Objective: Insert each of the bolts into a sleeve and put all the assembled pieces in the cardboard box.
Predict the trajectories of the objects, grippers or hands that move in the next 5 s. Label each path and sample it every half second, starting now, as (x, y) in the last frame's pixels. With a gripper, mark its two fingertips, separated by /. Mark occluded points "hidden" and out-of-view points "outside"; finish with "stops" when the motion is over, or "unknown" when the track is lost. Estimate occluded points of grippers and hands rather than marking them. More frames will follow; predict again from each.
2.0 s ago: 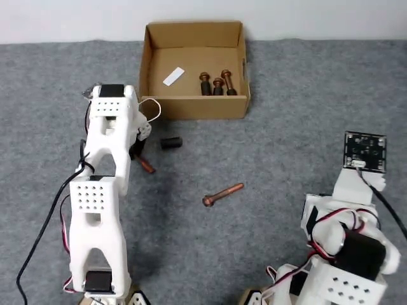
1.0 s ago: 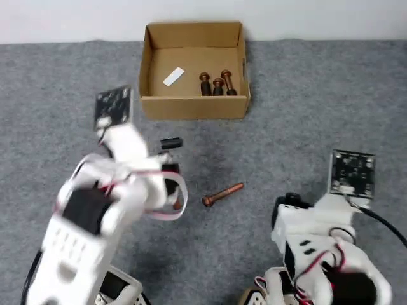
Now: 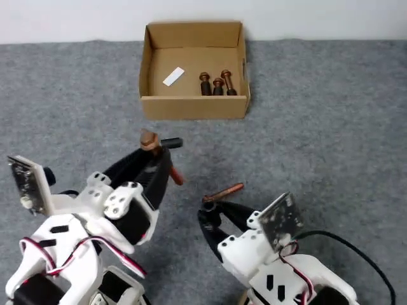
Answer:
copper bolt: (164, 159) (188, 180) (193, 188) (203, 208) (212, 207) (218, 175) (217, 110) (220, 71) hidden hidden hidden
black sleeve: (211, 212) (206, 210) (207, 213) (208, 214) (213, 209) (218, 174) (217, 108) (219, 68) hidden hidden hidden
bolt with black sleeve: (205, 86) (205, 86) (205, 86) (205, 86) (205, 86) (205, 86) hidden (205, 86) (205, 86) (200, 86) (193, 85)
bolt with black sleeve: (218, 90) (218, 90) (218, 90) (218, 90) (218, 90) (218, 90) hidden hidden hidden hidden (205, 89)
left gripper: (144, 150)/(165, 148) (172, 165)/(190, 164) (178, 175)/(196, 175) (183, 195)/(205, 200) (165, 185)/(201, 197) (131, 192)/(145, 196) (125, 197)/(132, 198) (125, 198)/(132, 200) (125, 198)/(132, 200) (125, 198)/(132, 200) (117, 195)/(124, 197)
right gripper: (201, 212)/(218, 204) (194, 210)/(210, 198) (194, 210)/(209, 198) (196, 212)/(211, 198) (202, 205)/(218, 191) (206, 167)/(226, 161) (204, 102)/(225, 99) (207, 64)/(227, 62) (213, 78)/(228, 76) (207, 83)/(231, 78) (207, 81)/(230, 76)

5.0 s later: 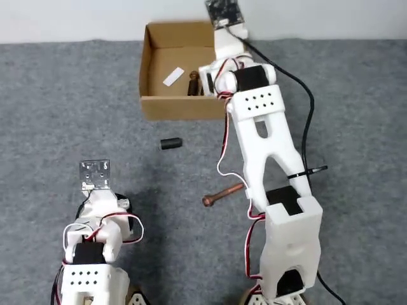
left gripper: (117, 195)/(124, 197) (106, 192)/(114, 194) (106, 192)/(114, 194) (106, 192)/(114, 194) (106, 192)/(114, 194) (107, 191)/(115, 193) (114, 190)/(122, 192) (123, 183)/(131, 185) (139, 177)/(148, 181) (169, 177)/(179, 188) (198, 178)/(211, 195)
right gripper: (207, 81)/(230, 76) (193, 128)/(205, 112) (180, 143)/(185, 124) (173, 152)/(173, 133) (171, 152)/(170, 137) (173, 146)/(173, 134) (202, 130)/(209, 120) (269, 144)/(282, 139) (322, 173)/(336, 173) (334, 189)/(348, 191) (346, 205)/(359, 209)

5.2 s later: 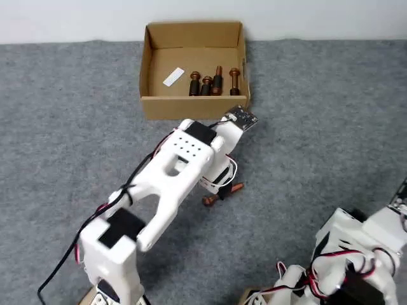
copper bolt: (223, 194) (220, 194) (212, 188) (179, 173) (142, 164) (148, 170) stops
left gripper: (209, 178)/(223, 198) (209, 187)/(218, 203) (204, 189)/(211, 197) (177, 174)/(182, 181) (150, 163)/(153, 165) (153, 170)/(169, 152) (152, 156)/(174, 160) (146, 152)/(156, 175) (146, 158)/(143, 182) (154, 162)/(152, 178) (160, 169)/(159, 182)

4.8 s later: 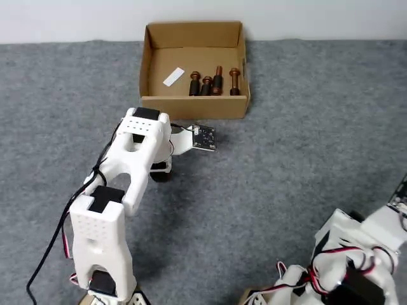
copper bolt: (148, 170) (148, 173) (148, 175) (149, 179) (149, 182) (155, 186) (160, 189) (167, 185) (174, 181) (179, 177) (183, 184)
black sleeve: hidden hidden hidden hidden hidden hidden (309, 186) (269, 193) (230, 200) (198, 205) (199, 202)
left gripper: (160, 168)/(159, 181) (160, 170)/(159, 184) (160, 173)/(160, 186) (159, 174)/(159, 186) (157, 174)/(158, 184) (155, 177)/(163, 183) (153, 179)/(168, 181) (156, 175)/(173, 176) (159, 171)/(177, 170) (162, 167)/(181, 166) (166, 172)/(185, 172)
right gripper: (349, 213)/(362, 218) (349, 213)/(362, 218) (349, 213)/(362, 218) (350, 213)/(363, 218) (351, 213)/(364, 217) (324, 198)/(341, 202) (297, 184)/(317, 187) (257, 192)/(276, 190) (217, 200)/(234, 193) (185, 207)/(202, 195) (187, 202)/(202, 190)

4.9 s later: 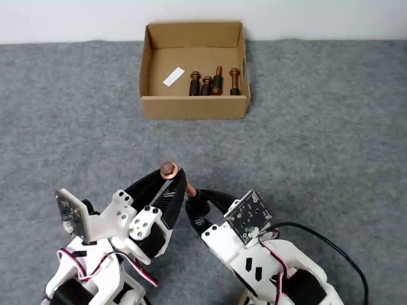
copper bolt: (181, 182) (194, 193) (196, 196) (198, 200) (200, 199) (206, 195) (237, 172) (267, 128) hidden hidden hidden
black sleeve: (199, 203) (200, 201) (200, 201) (200, 201) (200, 199) (206, 195) (237, 171) (266, 127) hidden hidden hidden
left gripper: (163, 170)/(182, 169) (177, 180)/(196, 184) (181, 183)/(202, 189) (184, 186)/(207, 194) (178, 179)/(202, 191) (159, 171)/(182, 183) (113, 164)/(118, 165) (103, 189)/(110, 190) (104, 190)/(111, 192) (105, 192)/(112, 193) (106, 197)/(114, 199)
right gripper: (187, 203)/(202, 191) (189, 200)/(203, 189) (190, 200)/(203, 188) (190, 201)/(203, 187) (189, 200)/(202, 185) (194, 196)/(209, 181) (223, 169)/(241, 159) (252, 125)/(275, 124) (236, 106)/(255, 104) (220, 87)/(236, 84) (221, 84)/(237, 81)

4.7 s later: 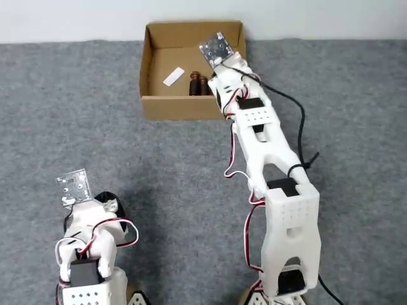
left gripper: (105, 193)/(113, 194) (107, 201)/(115, 202) (108, 208)/(116, 209) stops
right gripper: (214, 79)/(228, 76) (226, 88)/(242, 84) (240, 101)/(258, 98) (263, 141)/(278, 140) (277, 188)/(286, 187) (276, 198)/(284, 197) (274, 208)/(282, 207) (273, 216)/(281, 215) stops

